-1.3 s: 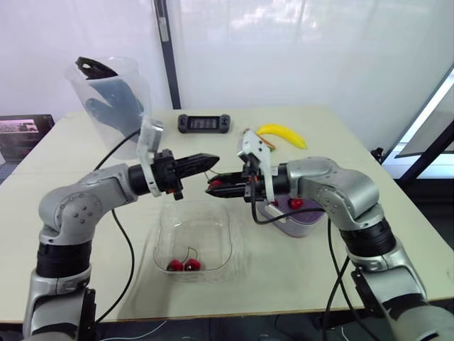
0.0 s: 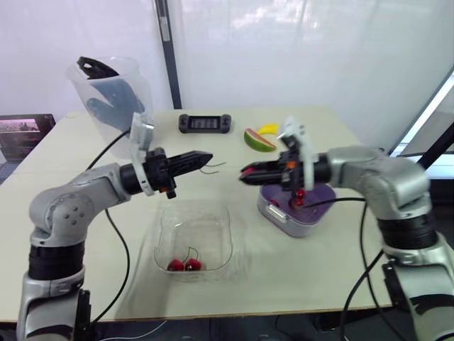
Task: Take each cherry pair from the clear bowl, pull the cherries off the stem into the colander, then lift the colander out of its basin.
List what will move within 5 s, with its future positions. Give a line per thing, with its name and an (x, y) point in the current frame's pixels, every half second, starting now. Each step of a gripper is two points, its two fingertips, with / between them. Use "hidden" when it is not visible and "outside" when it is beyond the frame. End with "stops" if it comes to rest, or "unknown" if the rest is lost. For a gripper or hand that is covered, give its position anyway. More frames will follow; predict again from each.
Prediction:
red cherry: (249, 173) (258, 178) (266, 183) (275, 188) (280, 189) (283, 190) (284, 191) hidden hidden hidden (281, 192)
green forked cherry stem: (210, 168) (189, 175) (169, 182) (148, 190) (108, 233) (77, 267) (77, 268) (75, 269) (74, 270) stops
left gripper: (212, 154)/(212, 156) (192, 162)/(192, 164) (171, 170)/(171, 172) (150, 178)/(150, 180) (113, 221)/(113, 224) (82, 247)/(84, 250) (79, 201)/(92, 207) (82, 190)/(99, 201) (89, 202)/(106, 219) (96, 215)/(113, 237) (103, 213)/(120, 238)
right gripper: (241, 170)/(238, 178) (251, 162)/(250, 178) (261, 155)/(262, 178) (271, 147)/(275, 178) (242, 158)/(246, 190) (220, 167)/(225, 201) (229, 169)/(235, 203) (222, 186)/(227, 215) (206, 213)/(207, 235) (190, 239)/(188, 254) (188, 252)/(184, 266)

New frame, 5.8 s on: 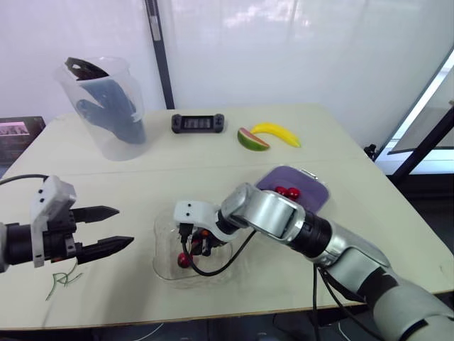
red cherry: (196, 249) (196, 210) (195, 172) (194, 141) (195, 142) (194, 142) (193, 144) (192, 145) (192, 147) (202, 154) (211, 157)
red cherry: (184, 260) (182, 219) (180, 178) (178, 146) (178, 149) (177, 148) (176, 150) (175, 152) (175, 154) (184, 161) (191, 164)
green forked cherry stem: hidden hidden hidden (185, 132) hidden hidden hidden hidden (187, 137) (197, 142) (206, 144)
left gripper: (119, 211)/(134, 238) (139, 175)/(153, 196) (159, 138)/(172, 153) (178, 114)/(190, 124) (187, 119)/(194, 128) (192, 118)/(199, 125) (194, 119)/(199, 124) (196, 120)/(199, 123) (197, 121)/(198, 123) (210, 126)/(211, 129) (219, 128)/(220, 130)
right gripper: (195, 243)/(193, 254) (192, 203)/(191, 216) (189, 164)/(189, 177) (187, 132)/(187, 146) (189, 134)/(188, 149) (189, 133)/(187, 148) (200, 134)/(195, 150) (212, 136)/(205, 154) (225, 138)/(215, 158) (217, 146)/(205, 163) (211, 147)/(198, 163)

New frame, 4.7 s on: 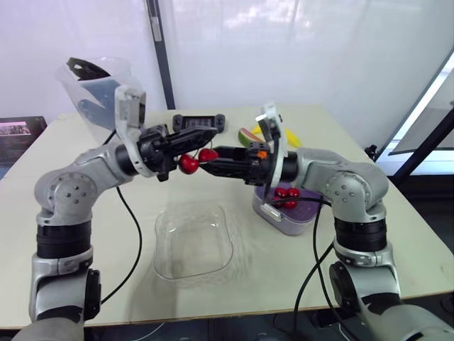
red cherry: (208, 157) (213, 156) (224, 164) (237, 177) (248, 191) (280, 196) (309, 198) (312, 201) stops
red cherry: (188, 164) (192, 164) (197, 168) (201, 176) (198, 172) (188, 170) (180, 173) (183, 169) (191, 162) (199, 163) (201, 163)
green forked cherry stem: (203, 144) (208, 144) (213, 150) (220, 159) (216, 156) (202, 154) (193, 157) (196, 152) (204, 144) (213, 144) (214, 145)
left gripper: (216, 129)/(217, 131) (221, 127)/(222, 129) (227, 135)/(228, 137) (233, 143)/(234, 145) (229, 136)/(230, 138) (216, 133)/(217, 135) (206, 137)/(207, 139) (208, 131)/(209, 133) (216, 120)/(217, 123) (226, 119)/(227, 122) (226, 119)/(227, 122)
right gripper: (211, 149)/(199, 165) (210, 146)/(198, 161) (213, 159)/(210, 169) (224, 173)/(223, 184) (236, 189)/(235, 199) (272, 192)/(270, 204) (304, 186)/(300, 203) (291, 160)/(286, 188) (251, 137)/(242, 166) (204, 158)/(195, 183) (196, 158)/(187, 175)

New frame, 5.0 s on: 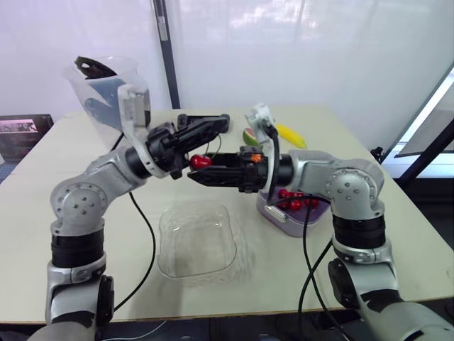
red cherry: (285, 194) hidden hidden hidden (285, 194) (284, 193) (281, 190) (277, 188) (280, 189) stops
red cherry: (201, 163) (208, 178) (215, 192) (222, 206) (300, 176) (298, 215) (299, 224) hidden (297, 223) stops
green forked cherry stem: (214, 145) (216, 148) (219, 151) (222, 153) (196, 174) (186, 188) (176, 195) (75, 261) (70, 273) (74, 269) (76, 269)
left gripper: (226, 119)/(227, 122) (229, 122)/(230, 125) (232, 126)/(233, 128) (236, 129)/(236, 131) (209, 153)/(209, 156) (199, 168)/(200, 170) (189, 176)/(190, 178) (86, 237)/(87, 239) (78, 252)/(79, 254) (95, 226)/(100, 235) (117, 189)/(130, 209)
right gripper: (196, 158)/(187, 175) (203, 172)/(195, 188) (209, 186)/(203, 202) (216, 200)/(211, 215) (296, 170)/(292, 185) (299, 190)/(299, 218) (255, 149)/(262, 181) (235, 153)/(243, 183) (228, 164)/(233, 196) (234, 169)/(236, 202) (245, 172)/(246, 203)

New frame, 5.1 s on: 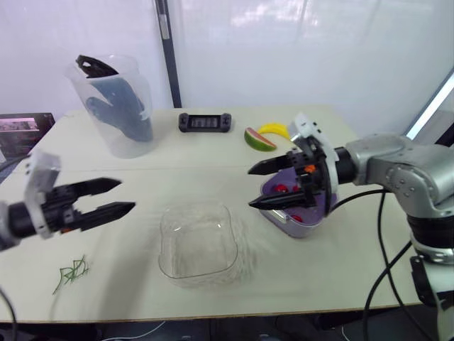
purple colander: (296, 202) (296, 202) (296, 202) (296, 202) (296, 202) (296, 202) (296, 200) (297, 190) (298, 180) (301, 176) (303, 175)
red cherry: (281, 190) (281, 190) (281, 190) (281, 190) hidden hidden hidden hidden (292, 166) (298, 163) (300, 162)
red cherry: (299, 190) (299, 190) (297, 189) hidden hidden hidden hidden hidden hidden hidden (311, 166)
red cherry: hidden (295, 200) (294, 199) (294, 199) hidden hidden (291, 193) (294, 185) (297, 178) (301, 174) (303, 174)
red cherry: hidden (283, 200) (282, 199) (283, 199) (282, 198) (280, 196) (280, 194) (283, 186) (285, 178) (289, 174) (291, 172)
red cherry: hidden (309, 200) (307, 199) hidden hidden hidden hidden hidden (309, 177) (314, 175) (316, 175)
left gripper: (121, 182)/(135, 204) (182, 173)/(188, 203) (175, 182)/(180, 210) (160, 196)/(169, 223) (152, 203)/(165, 229) (152, 199)/(166, 224) (155, 193)/(169, 217) (164, 193)/(176, 217) (174, 193)/(184, 217) (174, 189)/(183, 214) (174, 187)/(184, 212)
right gripper: (248, 173)/(248, 204) (322, 198)/(311, 224) (323, 189)/(308, 218) (296, 185)/(288, 217) (271, 190)/(272, 219) (270, 198)/(273, 217) (277, 203)/(278, 213) (283, 197)/(283, 206) (289, 190)/(288, 198) (293, 188)/(291, 196) (294, 188)/(293, 195)

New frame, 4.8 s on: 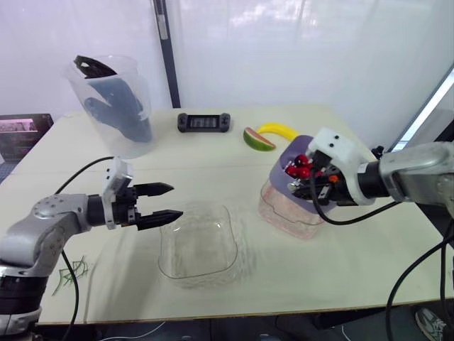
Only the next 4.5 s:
purple colander: (304, 174) (302, 177) (301, 179) (300, 181) (300, 183) (261, 155) (233, 164) (229, 179) stops
red cherry: (301, 161) (300, 163) (299, 166) (298, 168) (298, 169) hidden hidden hidden hidden (224, 175)
red cherry: (311, 166) hidden hidden hidden hidden hidden hidden hidden hidden (236, 173)
red cherry: (303, 173) (302, 175) (301, 178) (300, 179) (300, 180) hidden hidden hidden hidden (233, 183)
red cherry: (292, 171) (290, 174) (289, 177) (289, 179) (288, 180) (253, 161) (226, 173) (220, 187) stops
red cherry: (316, 174) (315, 176) (314, 178) (313, 179) (312, 179) hidden hidden hidden hidden (244, 178)
left gripper: (174, 188)/(183, 212) (175, 186)/(185, 210) (176, 184)/(186, 209) (175, 186)/(184, 212) (173, 189)/(183, 214) (151, 200)/(166, 225) (130, 219)/(152, 243) (124, 222)/(146, 244) (124, 212)/(144, 234) (124, 202)/(142, 223)
right gripper: (294, 187)/(293, 194) (294, 190)/(293, 197) (294, 193)/(292, 200) (293, 194)/(291, 200) (292, 195)/(290, 201) (258, 171)/(257, 177) (234, 177)/(232, 184) (257, 189)/(252, 199) (303, 189)/(294, 204) (350, 188)/(335, 208)

